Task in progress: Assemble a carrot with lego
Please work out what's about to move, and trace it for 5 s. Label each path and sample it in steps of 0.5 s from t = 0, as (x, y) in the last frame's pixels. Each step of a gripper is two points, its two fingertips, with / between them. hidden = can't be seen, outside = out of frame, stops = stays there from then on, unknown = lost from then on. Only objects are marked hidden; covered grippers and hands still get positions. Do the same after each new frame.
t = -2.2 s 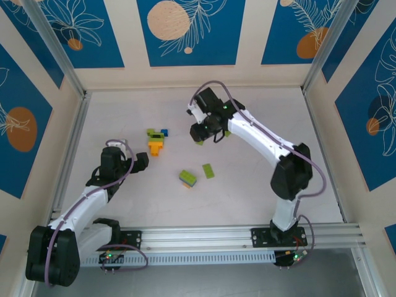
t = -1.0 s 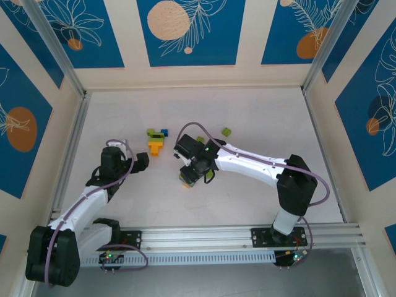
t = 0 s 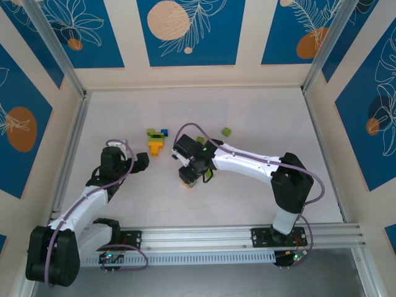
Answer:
robot's right gripper: (186, 177)/(191, 173) (186, 178)/(191, 173) (187, 178)/(191, 173) (187, 178)/(191, 174) (187, 179)/(192, 175) (187, 180)/(192, 176) (187, 180)/(192, 175) (191, 190)/(201, 179) (199, 174)/(213, 165) (207, 176)/(220, 169) (203, 173)/(215, 167)

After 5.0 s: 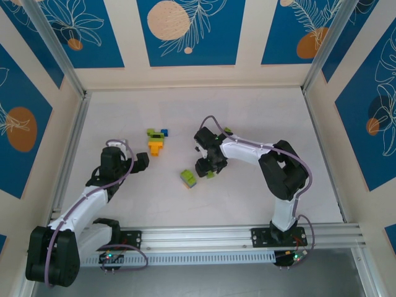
long green lego brick: (209, 171) (209, 171) (209, 171) (205, 161) (192, 172) (190, 174) (188, 176) (187, 176) (187, 176) (187, 177) (187, 180)
robot's right gripper: (203, 173)/(215, 167) (204, 172)/(213, 168) (205, 172)/(211, 169) (202, 162)/(208, 158) (190, 172)/(195, 168) (186, 174)/(192, 170) (185, 175)/(190, 171) (183, 176)/(188, 172) stops

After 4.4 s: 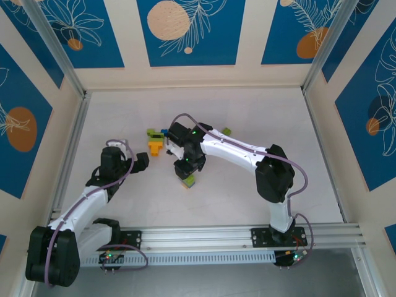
green, blue and orange lego stack: (187, 180) (187, 183) (187, 188) (192, 196) stops
long green lego brick: (187, 176) (187, 180) (188, 184) (192, 192) stops
robot's left gripper: (124, 159)/(144, 155) (124, 159)/(144, 155) (124, 159)/(144, 156) (124, 159)/(144, 156) (124, 159)/(144, 155) (132, 153)/(150, 153) (135, 149)/(152, 151) (137, 151)/(154, 152) (138, 151)/(155, 153) stops
robot's right gripper: (184, 177)/(188, 173) (183, 178)/(187, 173) (186, 186)/(188, 180) (189, 194)/(191, 186) (190, 195)/(193, 182) (196, 147)/(208, 133) (212, 137)/(225, 131) (219, 133)/(232, 127) (224, 134)/(233, 130) stops

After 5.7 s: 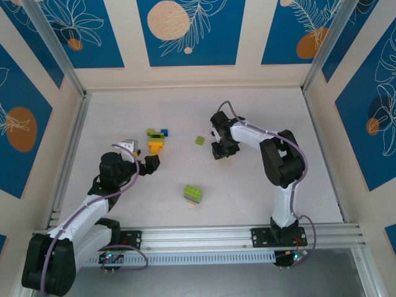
small green lego brick: hidden hidden (222, 154) (222, 154) (222, 154) (222, 154) (222, 154) (223, 153) (227, 155) (232, 162) (230, 164)
robot's left gripper: (141, 151)/(158, 154) (142, 151)/(159, 154) (142, 151)/(159, 154) (142, 151)/(160, 155) (143, 151)/(160, 155) (144, 151)/(161, 155) (144, 151)/(161, 155) (147, 151)/(164, 157) (182, 166)/(188, 184) (191, 179)/(193, 201) (194, 179)/(197, 200)
robot's right gripper: (219, 157)/(226, 155) (219, 159)/(228, 156) (217, 153)/(227, 150) (216, 153)/(226, 150) (217, 155)/(225, 153) (217, 155)/(225, 153) (217, 155)/(225, 153) (219, 154)/(225, 153) (225, 154)/(231, 153) (229, 162)/(235, 161) (228, 165)/(235, 164)

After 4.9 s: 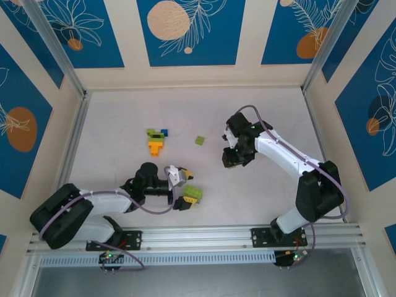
small green lego brick: (231, 164) (229, 166) (226, 169) (220, 179) (213, 183) (207, 185) (205, 186) (206, 188) (207, 190) stops
robot's left gripper: (193, 178)/(197, 199) (195, 182)/(197, 201) (196, 186)/(197, 199) (196, 188)/(197, 199) (196, 188)/(197, 197) (196, 187)/(197, 196) (197, 189)/(197, 197) (198, 190)/(199, 198) stops
robot's right gripper: (228, 164)/(234, 163) (228, 165)/(235, 164) (223, 169)/(230, 167) (218, 179)/(225, 177) (204, 186)/(211, 185) (200, 184)/(207, 183) (202, 186)/(209, 185) (202, 188)/(209, 187) (203, 190)/(210, 189) (204, 190)/(210, 189) (206, 188)/(212, 188)

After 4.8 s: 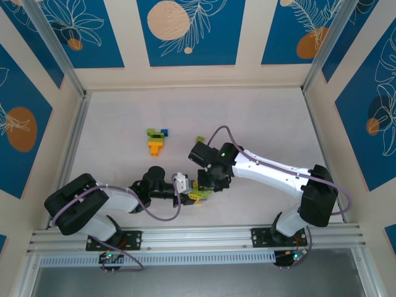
green, blue and orange lego stack: (199, 196) (199, 196) (200, 195) (200, 195) (200, 193) (200, 193) (200, 192) (200, 191) (200, 190) stops
small green lego brick: (209, 190) (209, 190) (208, 189) (208, 187) (208, 186) (209, 185) (207, 179) (206, 179) (201, 177) (196, 175) (191, 174)
robot's left gripper: (200, 189)/(200, 196) (200, 188)/(201, 196) (201, 187)/(201, 195) (198, 184)/(200, 202) (195, 181)/(199, 203) (195, 178)/(199, 200) (196, 179)/(200, 201) (194, 177)/(199, 199) (195, 176)/(200, 198) (192, 174)/(198, 195) (191, 172)/(198, 193)
robot's right gripper: (205, 188)/(211, 188) (206, 188)/(212, 188) (203, 188)/(216, 187) (202, 183)/(218, 182) (216, 197)/(231, 195) (220, 194)/(234, 193) (218, 189)/(232, 189) (219, 180)/(232, 180) (214, 175)/(227, 175) (207, 168)/(220, 167) (199, 171)/(212, 168)

